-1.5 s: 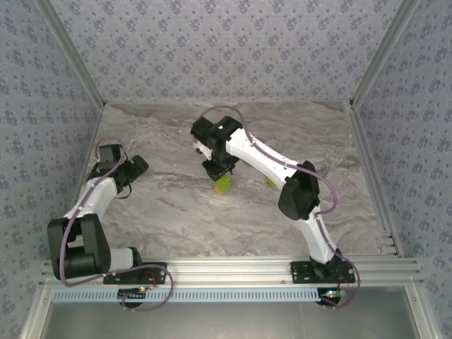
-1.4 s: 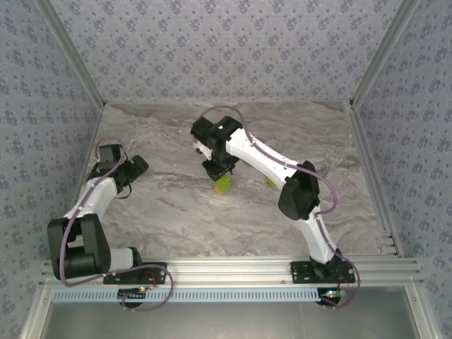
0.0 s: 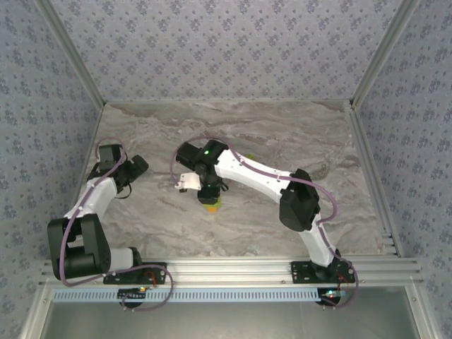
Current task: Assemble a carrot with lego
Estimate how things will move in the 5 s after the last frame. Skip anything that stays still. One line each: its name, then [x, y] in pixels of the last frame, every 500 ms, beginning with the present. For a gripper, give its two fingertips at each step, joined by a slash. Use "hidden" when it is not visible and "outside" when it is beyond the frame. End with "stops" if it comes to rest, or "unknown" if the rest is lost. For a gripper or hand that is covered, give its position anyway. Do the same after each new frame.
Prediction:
robot's left gripper: [125, 181]/[141, 165] [125, 181]/[141, 165] [125, 181]/[141, 165] [126, 180]/[142, 165] [126, 180]/[142, 165] [126, 180]/[142, 165] [126, 180]/[142, 165] [126, 180]/[142, 165] [126, 180]/[142, 165] [126, 180]/[142, 165] [136, 175]/[153, 163]
robot's right gripper: [209, 200]/[210, 192] [210, 204]/[211, 191] [209, 186]/[215, 165] [259, 189]/[277, 181] [267, 179]/[285, 177] [266, 181]/[281, 180] [262, 186]/[276, 185] [264, 189]/[280, 188] [268, 186]/[283, 185] [267, 183]/[279, 183] [268, 182]/[275, 182]

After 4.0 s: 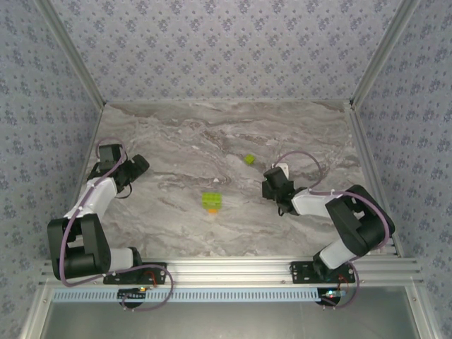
robot's left gripper: [126, 180]/[142, 165] [126, 180]/[142, 165] [139, 174]/[157, 163] [159, 188]/[180, 191] [182, 208]/[201, 217] [192, 199]/[211, 211] [200, 194]/[218, 209] [207, 199]/[218, 210] [208, 199]/[221, 214] [212, 198]/[223, 211] [214, 201]/[223, 210]
robot's right gripper: [267, 185]/[283, 185] [267, 182]/[279, 182] [267, 183]/[274, 183] [266, 189]/[273, 188] [259, 189]/[266, 188] stops

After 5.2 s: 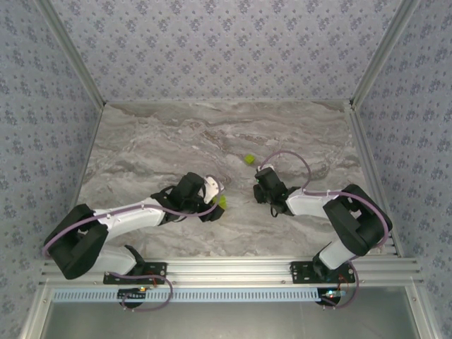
green and orange lego stack: [218, 204] [218, 205] [218, 207] [222, 215] [225, 211] [225, 209] [226, 209] [226, 210] [225, 213] stops
small green lego brick: hidden hidden hidden [251, 175] [238, 183] [236, 189] [234, 192] [232, 194] [231, 195] stops
robot's left gripper: [215, 201]/[223, 209] [217, 201]/[223, 207] [218, 203]/[222, 208] [223, 215]/[226, 221] [225, 210]/[227, 215] [227, 206]/[229, 210] [228, 210]/[229, 215] [228, 209]/[229, 214] [227, 211]/[229, 216] stops
robot's right gripper: [258, 189]/[265, 187] [257, 188]/[264, 187] [257, 189]/[263, 187] [248, 178]/[253, 174] [237, 186]/[239, 182] [237, 190]/[238, 186] [234, 190]/[235, 186] [232, 197]/[232, 193] [232, 199]/[232, 196] [232, 201]/[232, 198] [232, 203]/[232, 200]

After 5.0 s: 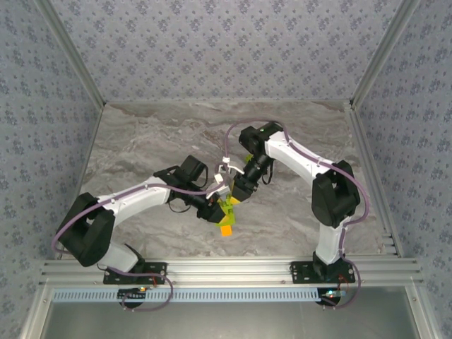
green and orange lego stack: [225, 215] [224, 215] [223, 217] [222, 217] [222, 216] [222, 216] [220, 218] [218, 220] [216, 223] stops
small green lego brick: [230, 198] [230, 200] [229, 203] [229, 203] [229, 201] [228, 201] [227, 202] [225, 204] [224, 207] stops
robot's left gripper: [226, 214]/[228, 219] [227, 214]/[228, 219] [226, 215]/[227, 220] [224, 217]/[225, 221] [224, 215]/[225, 220] [223, 216]/[224, 221] [221, 216]/[222, 221] [220, 218]/[221, 223] [219, 222]/[220, 226] [216, 224]/[218, 228] [214, 226]/[216, 230]
robot's right gripper: [232, 203]/[232, 200] [232, 204]/[232, 201] [232, 206]/[232, 202] [230, 208]/[230, 204] [230, 206]/[231, 202] [229, 208]/[230, 204] [228, 208]/[228, 204] [227, 210]/[227, 205] [227, 213]/[227, 209] [225, 216]/[225, 212] [224, 218]/[223, 214]

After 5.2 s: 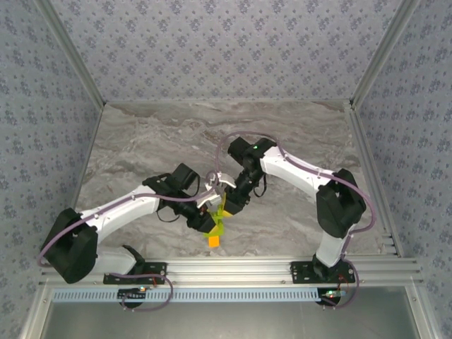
green and orange lego stack: [213, 225] [220, 209] [218, 205] [216, 200] [215, 198] [215, 198] [215, 198] [219, 204] [225, 212] [227, 216] [227, 217]
small green lego brick: [222, 209] [243, 182] hidden hidden hidden [256, 192] [258, 192] [252, 194] [244, 196] [240, 198] [239, 200]
robot's left gripper: [215, 224]/[217, 228] [223, 206]/[224, 212] [218, 197]/[221, 203] [215, 195]/[219, 201] [214, 194]/[218, 200] [214, 194]/[218, 200] [214, 194]/[218, 200] [215, 194]/[219, 200] [226, 206]/[228, 212] [231, 215]/[232, 221] [231, 215]/[231, 222]
robot's right gripper: [224, 216]/[224, 211] [246, 184]/[250, 180] [266, 198]/[273, 196] [259, 195]/[270, 193] [261, 201]/[273, 198] [256, 192]/[266, 191] [256, 191]/[263, 190] [261, 183]/[267, 181] [242, 199]/[245, 195] [237, 196]/[237, 192] [238, 205]/[237, 201]

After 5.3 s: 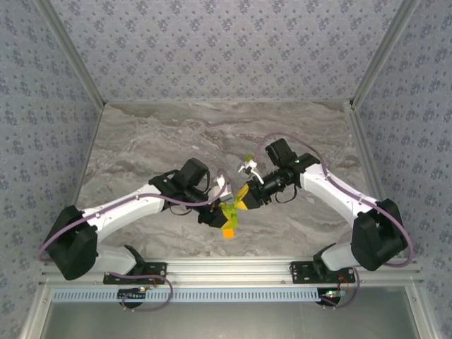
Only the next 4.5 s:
green and orange lego stack: [227, 218] [228, 218] [228, 218] [227, 220] [225, 220] [223, 220] [221, 219] [220, 215] [220, 212] [220, 201]
small green lego brick: [238, 201] [237, 196] [235, 202] [235, 204] [232, 204] [230, 205] [227, 204] [226, 200] [226, 197] [225, 186]
robot's left gripper: [230, 217]/[231, 223] [230, 216]/[231, 222] [230, 216]/[231, 222] [229, 217]/[230, 224] [228, 217]/[229, 223] [225, 217]/[226, 223] [222, 215]/[223, 221] [221, 214]/[223, 219] [220, 209]/[222, 214] [218, 194]/[222, 200]
robot's right gripper: [237, 205]/[236, 201] [234, 202]/[234, 198] [234, 207]/[233, 203] [234, 209]/[233, 205] [232, 209]/[231, 205] [230, 210]/[229, 206] [226, 209]/[226, 205] [225, 208]/[224, 204] [227, 214]/[225, 204] [244, 193]/[254, 181]

